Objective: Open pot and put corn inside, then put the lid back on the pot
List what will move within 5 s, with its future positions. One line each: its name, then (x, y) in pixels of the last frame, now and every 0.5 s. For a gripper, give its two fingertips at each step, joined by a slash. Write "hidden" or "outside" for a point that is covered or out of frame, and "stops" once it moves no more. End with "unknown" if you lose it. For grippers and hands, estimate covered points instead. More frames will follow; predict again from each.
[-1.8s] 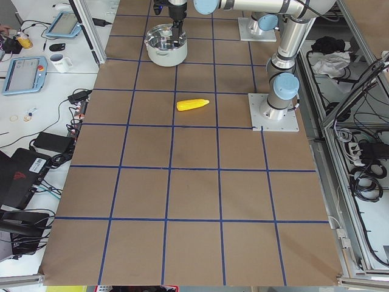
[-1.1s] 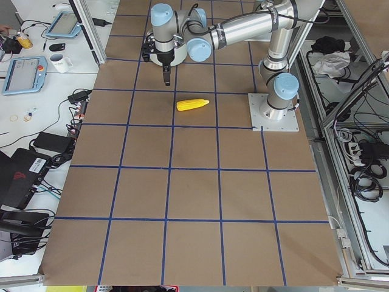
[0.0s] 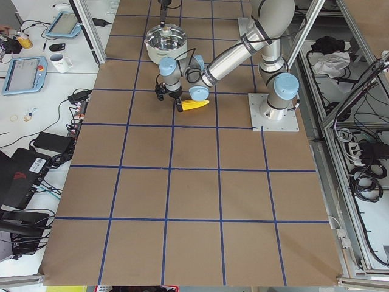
yellow corn cob: (192, 105) (192, 104) (192, 104) (192, 103) (192, 100) (187, 90) (181, 77) (171, 55) (167, 46) (165, 38) (163, 31)
glass pot lid: (166, 36) (166, 36) (166, 36) (166, 36) (166, 36) (166, 34) (166, 30) (169, 17) hidden hidden hidden
robot's left gripper: (182, 111)/(178, 99) (185, 110)/(181, 98) (186, 109)/(183, 100) (186, 107)/(184, 102) (187, 106)/(185, 102) (176, 92)/(176, 87) (171, 81)/(171, 76) (162, 57)/(162, 53) (159, 35)/(160, 31) (159, 32)/(159, 28) (155, 31)/(155, 27)
robot's right gripper: (162, 28)/(164, 20) (160, 35)/(161, 27) (161, 34)/(161, 30) (161, 34)/(162, 31) (162, 34)/(164, 28) (165, 35)/(166, 30) (164, 29)/(165, 25) (177, 3)/outside outside outside outside

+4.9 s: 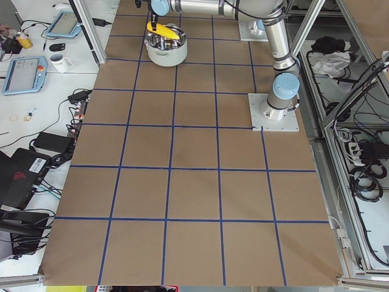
yellow corn cob: (163, 31) (164, 31) (164, 31) (165, 35) (166, 43) (168, 46) stops
glass pot lid: hidden hidden hidden hidden hidden hidden (170, 17) (168, 25) (167, 34) stops
robot's left gripper: (155, 31)/(156, 27) (157, 33)/(157, 29) (157, 34)/(157, 29) (158, 32)/(158, 26) (157, 31)/(157, 22) (151, 26)/(152, 13) (151, 33)/(150, 19) (163, 38)/(161, 24) (178, 40)/(176, 27) (179, 41)/(178, 28) (179, 43)/(178, 30)
robot's right gripper: outside outside outside outside outside outside (169, 9)/(170, 5) (165, 30)/(166, 26) (166, 33)/(167, 28) stops

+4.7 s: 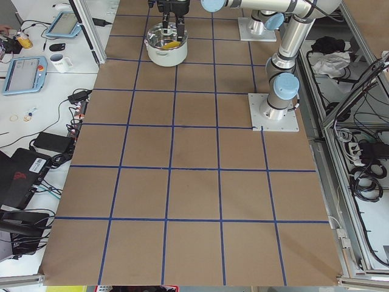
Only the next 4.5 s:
robot's right gripper: (166, 33)/(167, 29) (166, 33)/(167, 29) (165, 34)/(166, 29) (164, 34)/(166, 29) (164, 34)/(166, 29) (164, 34)/(165, 29) (164, 34)/(165, 29) (163, 31)/(165, 22) (179, 10)/(181, 1) outside

